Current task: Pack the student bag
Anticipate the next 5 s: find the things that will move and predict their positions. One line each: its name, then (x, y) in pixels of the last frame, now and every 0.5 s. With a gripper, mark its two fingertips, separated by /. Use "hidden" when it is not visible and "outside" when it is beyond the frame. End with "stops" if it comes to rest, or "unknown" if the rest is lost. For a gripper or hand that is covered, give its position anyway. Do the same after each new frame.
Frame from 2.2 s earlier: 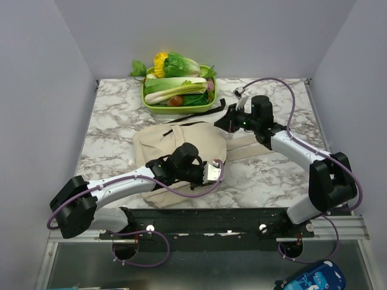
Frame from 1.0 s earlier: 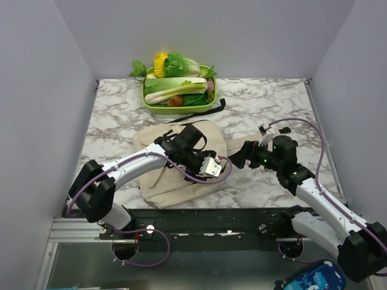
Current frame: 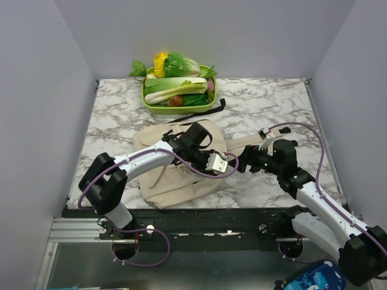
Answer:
beige backpack: (181, 162) (181, 162) (181, 162) (187, 154) (189, 151) (189, 150) (189, 150) (191, 152) (197, 157) stops
robot's left gripper: (213, 166)/(210, 174) (212, 168)/(209, 177) (214, 173)/(213, 176) (227, 146)/(227, 146) (227, 137)/(227, 137) (226, 135)/(226, 135) (228, 132)/(228, 132) (230, 134)/(230, 134) (233, 129)/(233, 129) (231, 116)/(231, 116) (221, 114)/(221, 114)
robot's right gripper: (230, 162)/(241, 159) (230, 162)/(241, 160) (230, 162)/(241, 159) (229, 162)/(241, 160) (227, 150)/(241, 151) (224, 140)/(231, 140) (223, 144)/(227, 144) (227, 149)/(227, 149) (231, 158)/(231, 158) (226, 165)/(239, 163) (227, 137)/(244, 133)

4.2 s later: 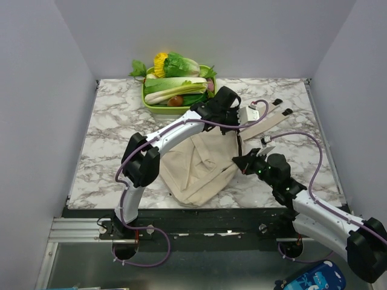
beige backpack: (199, 159) (197, 157) (195, 155) (194, 153) (194, 157) (194, 161) (193, 161) (193, 156) (192, 164) stops
robot's left gripper: (234, 127)/(234, 127) (218, 106)/(218, 106) (221, 119)/(221, 119) (222, 121)/(222, 121) (223, 122)/(223, 122) (226, 128)/(226, 128) (222, 126)/(222, 126) (222, 110)/(222, 110) (224, 129)/(224, 129) (225, 135)/(225, 135) (224, 138)/(224, 138)
robot's right gripper: (234, 159)/(234, 159) (226, 158)/(242, 156) (227, 132)/(237, 128) (222, 131)/(230, 127) (229, 134)/(229, 134) (232, 147)/(232, 147) (229, 156)/(229, 156) (229, 163)/(239, 161) (228, 140)/(239, 136) (230, 140)/(236, 138) (227, 141)/(235, 137)

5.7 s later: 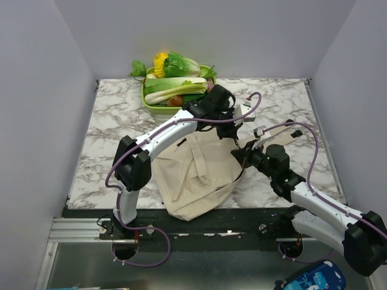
beige backpack: (197, 170) (199, 172) (198, 174) (196, 177) (195, 178) (199, 175) (209, 168) (216, 162) (216, 160) (216, 158) (212, 154)
robot's left gripper: (235, 135)/(235, 135) (237, 134)/(237, 134) (234, 134)/(234, 134) (209, 90)/(209, 90) (212, 138)/(212, 138) (186, 153)/(187, 154) (211, 135)/(211, 135) (221, 119)/(224, 131) (218, 152)/(216, 173) (221, 161)/(223, 183) (218, 172)/(220, 194)
robot's right gripper: (232, 151)/(232, 151) (235, 154)/(235, 154) (233, 157)/(233, 157) (226, 178)/(233, 177) (234, 156)/(250, 155) (234, 150)/(244, 150) (239, 153)/(239, 153) (240, 168)/(240, 168) (224, 164)/(226, 164) (220, 159)/(222, 159) (223, 159)/(226, 158)

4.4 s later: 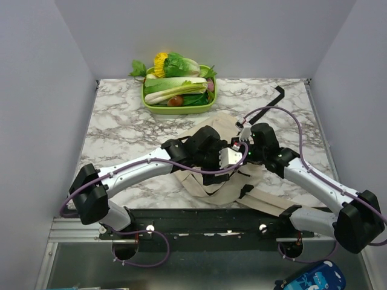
beige backpack: (216, 158) (213, 155) (209, 151) (206, 148) stops
robot's left gripper: (220, 160)/(221, 182) (218, 172)/(220, 194) (215, 182)/(215, 182) (195, 165)/(195, 165) (192, 164)/(192, 164) (191, 165)/(191, 165) (192, 166)/(192, 166) (194, 165)/(194, 165) (193, 157)/(198, 175) (203, 161)/(206, 183) (210, 157)/(212, 177)
robot's right gripper: (220, 161)/(221, 160) (223, 159)/(226, 158) (234, 163)/(239, 162) (237, 173)/(241, 172) (233, 154)/(240, 152) (229, 156)/(238, 151) (222, 186)/(228, 178) (218, 181)/(224, 175) (218, 175)/(220, 173) (221, 176)/(221, 176) (222, 176)/(222, 176)

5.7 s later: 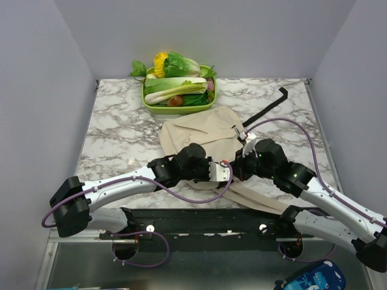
robot's left gripper: (213, 170)/(213, 170) (212, 172)/(212, 172) (204, 179)/(204, 179) (199, 171)/(197, 184) (217, 154)/(224, 175) (234, 162)/(234, 162) (228, 166)/(228, 166) (221, 168)/(221, 168) (228, 142)/(230, 165) (178, 103)/(193, 119) (144, 117)/(162, 127)
robot's right gripper: (228, 168)/(228, 168) (233, 165)/(233, 165) (252, 157)/(252, 157) (244, 150)/(244, 150) (245, 152)/(245, 152) (245, 154)/(245, 154) (243, 153)/(243, 153) (238, 150)/(238, 150) (248, 132)/(251, 132) (246, 120)/(265, 120) (242, 122)/(260, 121)

